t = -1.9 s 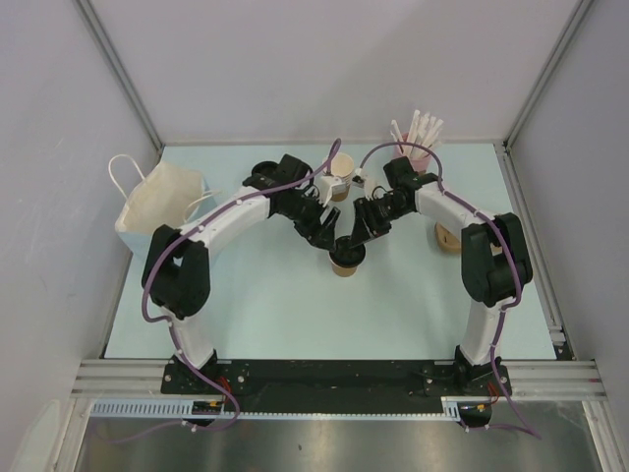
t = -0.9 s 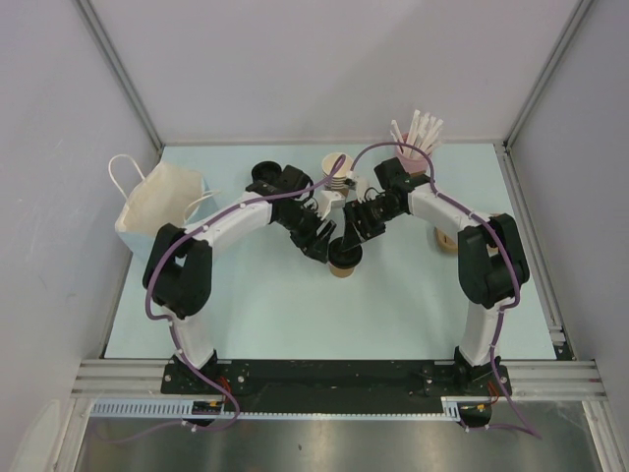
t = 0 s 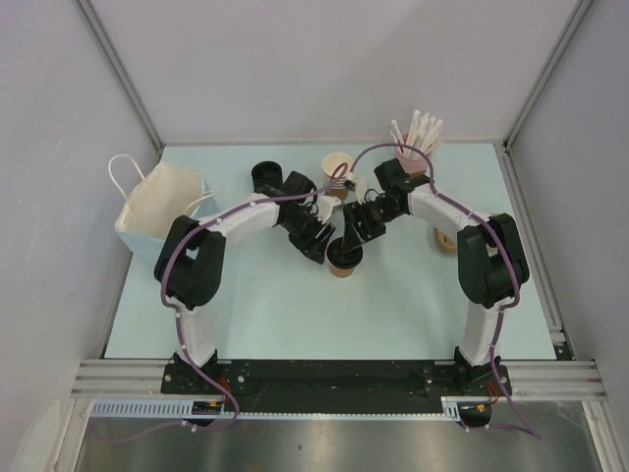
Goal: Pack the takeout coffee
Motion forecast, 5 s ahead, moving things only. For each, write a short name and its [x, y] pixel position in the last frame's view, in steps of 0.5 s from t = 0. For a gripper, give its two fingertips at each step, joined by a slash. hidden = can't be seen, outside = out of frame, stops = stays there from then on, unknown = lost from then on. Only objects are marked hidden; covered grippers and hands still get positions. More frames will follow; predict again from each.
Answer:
robot's left gripper: [313, 252]/[324, 262] [314, 251]/[325, 262] [316, 251]/[327, 262] [314, 246]/[324, 256] [321, 238]/[330, 247] [329, 237]/[338, 247] [332, 241]/[342, 250] [331, 238]/[343, 249] [335, 239]/[346, 250] stops

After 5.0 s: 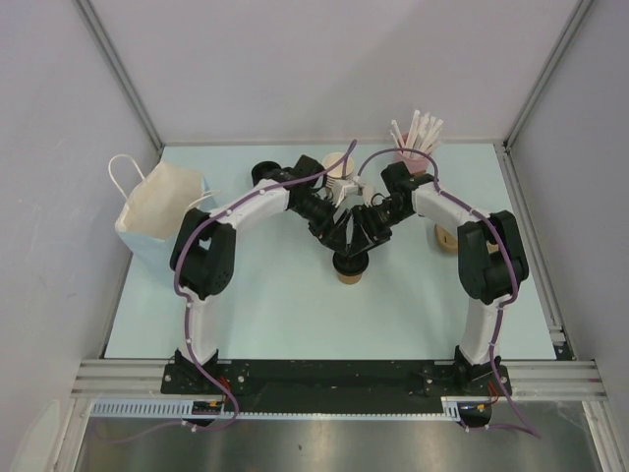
robot's right gripper: [350, 254]/[359, 252] [350, 254]/[360, 252] [350, 254]/[360, 252] [351, 253]/[360, 251] [351, 252]/[361, 250] [363, 241]/[373, 240] [363, 239]/[369, 240] [364, 243]/[369, 244] [364, 246]/[366, 246] [364, 244]/[369, 244] [366, 260]/[371, 260]

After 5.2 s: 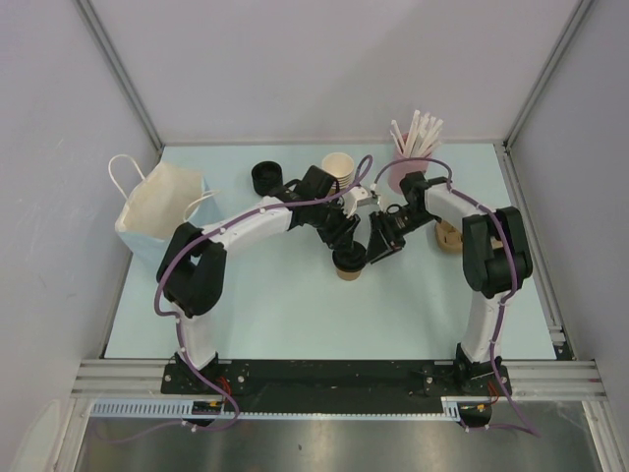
brown coffee cup with black lid: [350, 261] [349, 261] [347, 261] [346, 261] [345, 261] [344, 260] [345, 269] [339, 286] [343, 284] [353, 274] [364, 263]
robot's left gripper: [346, 240]/[352, 250] [346, 241]/[351, 250] [345, 241]/[351, 250] [344, 241]/[350, 250] [344, 241]/[350, 250] [342, 239]/[348, 249] [344, 244]/[349, 254] [338, 274]/[340, 284] [346, 258]/[349, 268] [347, 241]/[351, 252] [328, 228]/[334, 238]
robot's right gripper: [364, 261]/[369, 261] [365, 263]/[371, 264] [360, 265]/[370, 263] [356, 269]/[367, 267] [357, 271]/[368, 270] [371, 279]/[384, 273] [399, 262]/[411, 242] [406, 261]/[413, 237] [413, 251]/[423, 224] [412, 247]/[429, 221] [394, 252]/[415, 228]

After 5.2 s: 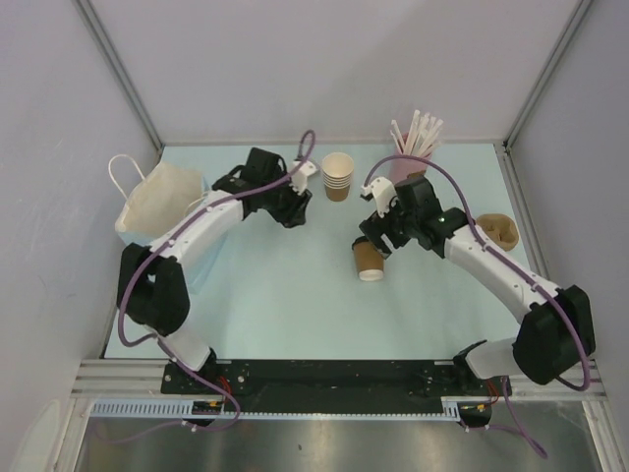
brown coffee cup with black lid: [369, 259] [351, 241] [325, 220] [299, 206] [287, 202] [293, 202] [295, 203] [298, 200] [310, 220] [322, 240] [327, 251]
robot's left gripper: [298, 213]/[307, 223] [277, 217]/[289, 229] [277, 218]/[288, 230] [293, 202]/[307, 215] [285, 207]/[300, 219] [279, 195]/[298, 209] [282, 200]/[301, 214] [288, 199]/[303, 211] [297, 212]/[309, 224] [315, 238]/[318, 250] [322, 249]/[319, 258]
robot's right gripper: [374, 246]/[395, 224] [376, 261]/[397, 248] [365, 242]/[384, 223] [350, 245]/[367, 234] [362, 232]/[378, 224] [357, 238]/[373, 228] [358, 241]/[373, 230] [358, 241]/[373, 230] [359, 240]/[373, 230] [358, 239]/[368, 229] [364, 261]/[364, 240]

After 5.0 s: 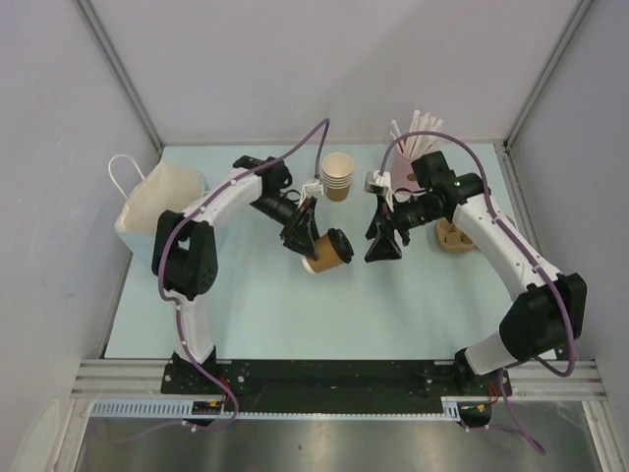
brown coffee cup with black lid: [327, 251] [329, 252] [331, 255] [331, 255] [332, 251] [347, 240] [350, 238] [353, 237] [356, 236] [359, 232] [364, 228]
robot's left gripper: [322, 248]/[319, 258] [324, 249]/[320, 259] [328, 254]/[324, 263] [327, 253]/[323, 263] [325, 248]/[321, 257] [297, 215]/[302, 235] [212, 157]/[247, 180] [190, 177]/[228, 196] [170, 199]/[211, 214] [157, 221]/[201, 232] [149, 211]/[191, 219]
robot's right gripper: [365, 259]/[366, 238] [356, 263]/[357, 244] [351, 263]/[351, 252] [352, 261]/[352, 259] [353, 255]/[353, 255] [365, 244]/[365, 244] [368, 242]/[368, 242] [371, 240]/[371, 240] [372, 239]/[372, 239] [375, 238]/[375, 238] [380, 235]/[380, 235]

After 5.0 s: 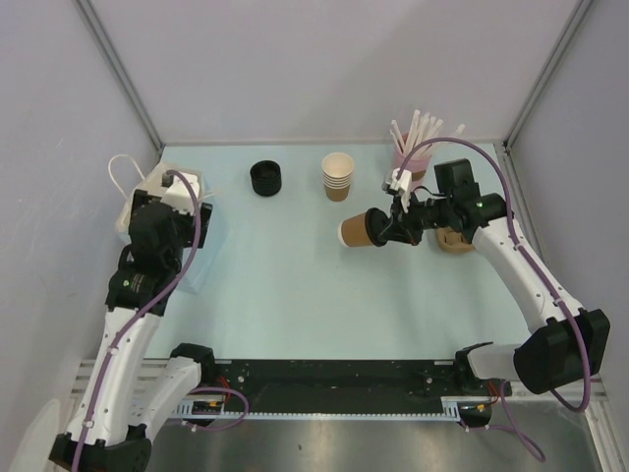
brown coffee cup with black lid: [364, 228] [367, 226] [370, 219] [379, 173] [382, 171] [380, 188] [374, 215] [367, 232] [366, 254] [371, 252] [372, 253]
light blue paper bag: [171, 226] [171, 226] [182, 233] [261, 224] [322, 238] [346, 263] [351, 273] [353, 276] [358, 281] [368, 280] [370, 280]
robot's left gripper: [149, 211]/[191, 219] [166, 215]/[200, 224] [208, 222]/[208, 222] [271, 225]/[271, 225] [344, 240]/[344, 240] [356, 237]/[360, 253] [354, 219]/[364, 256] [323, 175]/[347, 214] [314, 176]/[338, 211] [317, 181]/[339, 215] [323, 186]/[346, 221]
robot's right gripper: [380, 235]/[380, 235] [382, 234]/[382, 234] [386, 227]/[386, 227] [397, 184]/[397, 184] [412, 179]/[412, 179] [399, 197]/[399, 197] [389, 219]/[389, 219] [380, 238]/[380, 238] [374, 257]/[374, 257] stops

